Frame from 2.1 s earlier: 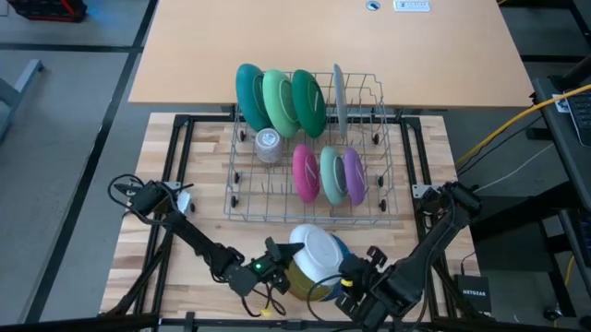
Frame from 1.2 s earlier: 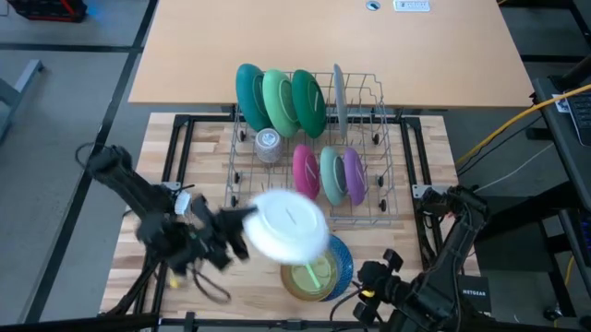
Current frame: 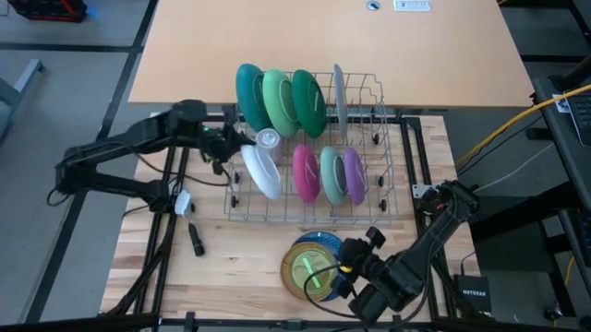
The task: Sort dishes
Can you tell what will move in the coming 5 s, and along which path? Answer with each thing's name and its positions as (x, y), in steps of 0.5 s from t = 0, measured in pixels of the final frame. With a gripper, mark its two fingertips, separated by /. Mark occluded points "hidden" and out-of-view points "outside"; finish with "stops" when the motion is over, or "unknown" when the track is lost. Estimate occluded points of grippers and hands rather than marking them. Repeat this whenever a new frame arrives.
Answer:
white plate: (260, 171) (273, 170) (282, 171) (285, 177) (285, 182) (285, 180) stops
robot's left gripper: (255, 144)/(255, 145) (273, 145)/(273, 146) (286, 149)/(285, 150) (291, 157)/(290, 157) (291, 159)/(288, 164) (283, 142)/(279, 150) (268, 140)/(265, 148) (264, 151)/(263, 161) (263, 206)/(258, 216) (257, 244)/(251, 253) (273, 265)/(267, 273)
robot's right gripper: (335, 254)/(341, 246) (334, 252)/(340, 244) (333, 249)/(339, 241) (333, 248)/(339, 240) (332, 248)/(338, 240) (332, 248)/(339, 240) (333, 249)/(339, 241) (339, 261)/(345, 252) (333, 267)/(338, 258) (333, 269)/(337, 261) (332, 270)/(337, 263)

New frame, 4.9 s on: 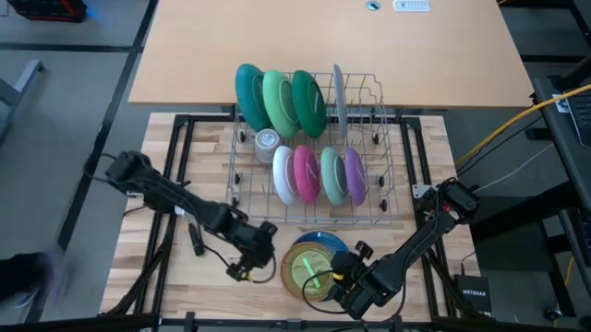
translucent green plate: (311, 271) (311, 271) (311, 271) (311, 271) (313, 270) (318, 269) (320, 264) (314, 256) (297, 249) (276, 246) (262, 251)
robot's left gripper: (268, 259)/(262, 267) (289, 271)/(282, 279) (291, 272)/(284, 278) (294, 273)/(287, 277) (297, 273)/(290, 275) (295, 273)/(295, 273) (297, 273)/(297, 273) (297, 268)/(297, 268) (282, 261)/(282, 261) (255, 256)/(255, 256) (246, 266)/(246, 266)
robot's right gripper: (333, 270)/(337, 262) (332, 270)/(336, 263) (332, 270)/(336, 263) (332, 271)/(337, 263) (332, 271)/(336, 263) (328, 276)/(332, 267) (323, 282)/(326, 273) stops

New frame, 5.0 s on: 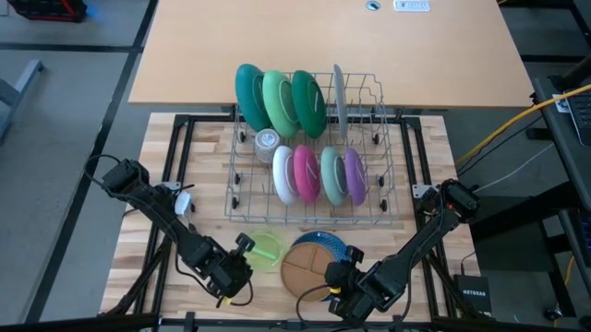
brown divided plate: (309, 272) (309, 272) (309, 272) (309, 272) (309, 272) (309, 272) (309, 273) (304, 260) (289, 256) (253, 237) (219, 194)
robot's left gripper: (246, 266)/(246, 266) (246, 267)/(246, 267) (251, 270)/(250, 272) (250, 270)/(246, 278) (274, 279)/(268, 286) (283, 277)/(277, 283) (285, 276)/(279, 281) (283, 281)/(283, 281) (276, 289)/(276, 289) (249, 269)/(249, 269) (232, 222)/(232, 222)
robot's right gripper: (327, 281)/(330, 272) (327, 281)/(330, 272) (326, 281)/(329, 272) (327, 282)/(330, 273) (327, 282)/(330, 273) (327, 282)/(330, 273) (328, 282)/(331, 273) (328, 282)/(331, 273) (337, 266)/(340, 257) (340, 250)/(343, 240) (340, 248)/(343, 239)

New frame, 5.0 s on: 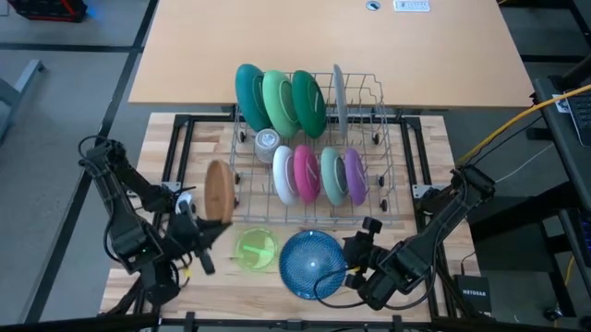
brown divided plate: (219, 194) (212, 178) (219, 190) (227, 202) (251, 209) (274, 201) (264, 178) (263, 166) (270, 170) stops
robot's left gripper: (232, 222)/(232, 222) (223, 199)/(223, 199) (229, 203)/(229, 203) (236, 220)/(236, 220) (251, 235)/(251, 235) (260, 222)/(260, 222) (233, 178)/(233, 178) (258, 174)/(258, 174) (265, 176)/(265, 176) (271, 179)/(271, 179) (274, 179)/(275, 180)
robot's right gripper: (340, 248)/(343, 239) (340, 246)/(343, 237) (338, 239)/(342, 229) stops

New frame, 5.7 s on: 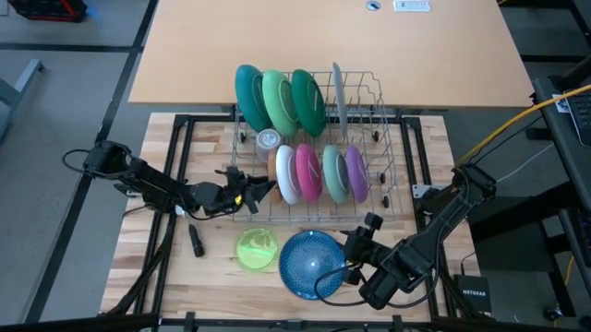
robot's left gripper: (274, 179)/(276, 183) (273, 180)/(276, 185) (265, 177)/(269, 183) (252, 177)/(255, 185) (243, 243)/(239, 253) (237, 264)/(232, 273) (240, 260)/(235, 267) (241, 260)/(236, 268) (243, 258)/(239, 264) (242, 262)/(242, 263) (246, 278)/(246, 278)
robot's right gripper: (336, 241)/(340, 232) (337, 243)/(341, 234) (337, 243)/(341, 234) (337, 243)/(341, 234) (330, 251)/(334, 241) (320, 263)/(323, 253) stops

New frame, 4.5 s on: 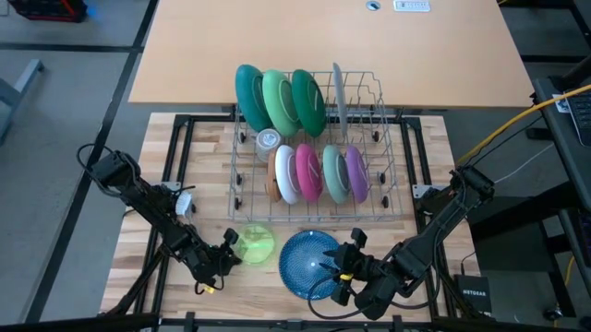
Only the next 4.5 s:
translucent green plate: (253, 243) (256, 257) (259, 271) (253, 232) (249, 195) (253, 179) (257, 172) stops
robot's left gripper: (242, 262)/(242, 263) (246, 278)/(246, 278) (246, 285)/(246, 285) (235, 257)/(235, 257) (229, 198)/(229, 198) (241, 179)/(241, 179) (248, 172)/(248, 172) (255, 174)/(255, 174) stops
robot's right gripper: (320, 263)/(323, 253) (320, 264)/(323, 254) (322, 276)/(323, 264) (336, 275)/(337, 263) (340, 267)/(342, 255) stops

